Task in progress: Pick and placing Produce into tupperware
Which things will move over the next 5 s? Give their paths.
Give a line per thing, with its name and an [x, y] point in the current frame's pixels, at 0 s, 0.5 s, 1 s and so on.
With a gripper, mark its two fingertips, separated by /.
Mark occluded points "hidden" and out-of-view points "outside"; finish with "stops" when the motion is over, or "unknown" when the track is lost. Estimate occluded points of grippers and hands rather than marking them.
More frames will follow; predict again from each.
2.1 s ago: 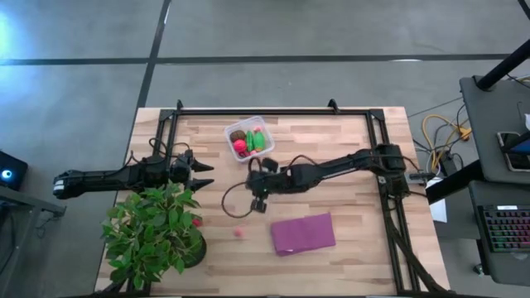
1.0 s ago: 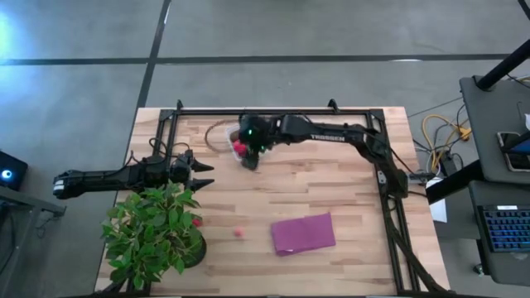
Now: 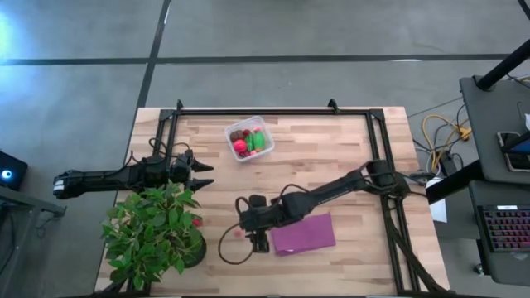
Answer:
robot's right gripper: [245, 235]/[244, 222] [239, 244]/[238, 232] [238, 242]/[237, 230] [238, 241]/[237, 229] [256, 231]/[254, 218] [261, 246]/[259, 233] [266, 243]/[264, 230] [264, 240]/[263, 229] [264, 238]/[263, 230] [249, 225]/[250, 217] [248, 159]/[251, 153]

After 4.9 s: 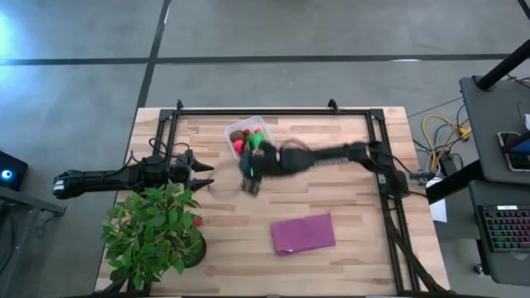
robot's left gripper: [214, 169]/[214, 180] [214, 170]/[214, 180] [214, 170]/[214, 180] [214, 169]/[214, 180] [214, 169]/[214, 180] [200, 149]/[193, 152] [210, 155]/[209, 157] [211, 156]/[213, 161] [212, 158]/[214, 162] [210, 147]/[210, 151] [215, 147]/[215, 152]
robot's right gripper: [246, 173]/[249, 166] [256, 141]/[260, 135] [247, 148]/[250, 138] [247, 161]/[244, 152] [245, 161]/[244, 154] [230, 148]/[230, 141] [229, 138]/[228, 130] [258, 130]/[255, 119] [273, 153]/[270, 144] [309, 144]/[309, 135] [316, 153]/[315, 145]

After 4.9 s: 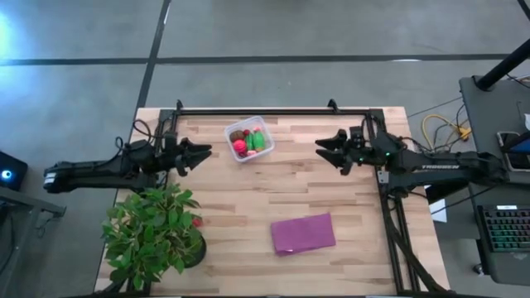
robot's left gripper: [213, 147]/[213, 152] [225, 147]/[229, 154] [225, 164]/[232, 167] [209, 176]/[218, 181] [191, 180]/[198, 187] [195, 188]/[205, 192] [194, 214]/[204, 218] [196, 220]/[207, 225] [192, 219]/[202, 223] stops
robot's right gripper: [315, 151]/[315, 142] [321, 156]/[320, 147] [325, 160]/[326, 152] [323, 160]/[325, 152] [323, 160]/[325, 152] [323, 158]/[326, 151] stops

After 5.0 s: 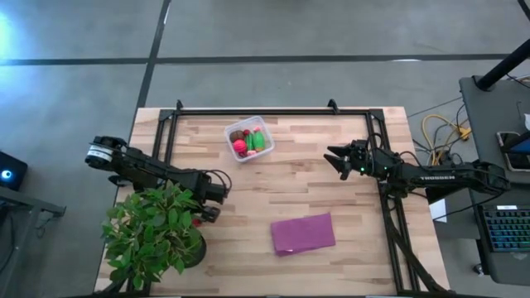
red toy strawberry: [196, 222] [196, 222] [197, 222] [203, 209] [217, 155] [237, 139] [254, 148] stops
robot's left gripper: [192, 218]/[202, 223] [193, 220]/[202, 225] [195, 221]/[201, 224] [203, 217]/[209, 220] [228, 156]/[233, 159] [250, 132]/[256, 135] [243, 127]/[252, 134] [225, 122]/[230, 130] [218, 143]/[215, 153] [218, 166]/[215, 174] [216, 174]/[216, 181]

